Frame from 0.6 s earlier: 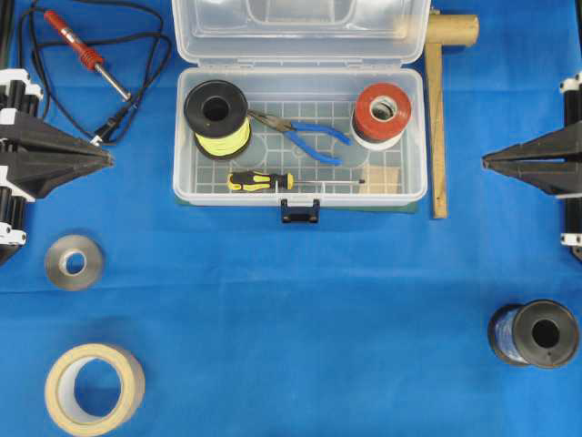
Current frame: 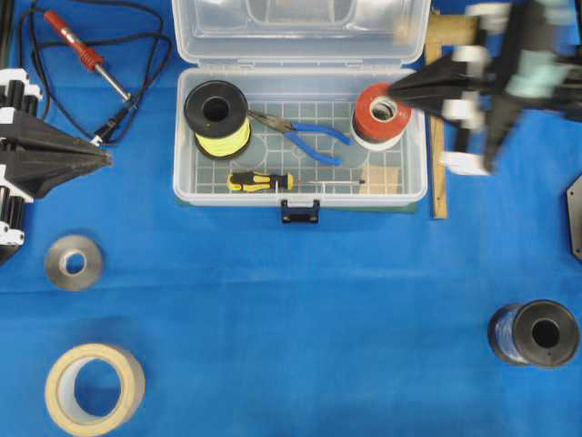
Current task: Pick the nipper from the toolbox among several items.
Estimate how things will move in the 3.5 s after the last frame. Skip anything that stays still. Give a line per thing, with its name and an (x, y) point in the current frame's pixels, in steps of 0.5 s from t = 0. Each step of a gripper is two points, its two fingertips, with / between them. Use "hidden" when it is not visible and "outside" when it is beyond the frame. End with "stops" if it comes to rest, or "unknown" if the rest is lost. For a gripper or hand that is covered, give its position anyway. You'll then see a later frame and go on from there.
blue-handled nipper pliers: (301, 136) (301, 136) (300, 134) (295, 124) (294, 115) (297, 180) (282, 277) (284, 294)
robot's right gripper: (384, 100)/(387, 86) (305, 133)/(316, 93) (308, 141)/(319, 105) (307, 129)/(310, 117) (308, 89)/(313, 75) (306, 185)/(308, 169) (298, 282)/(299, 267) (302, 304)/(305, 269)

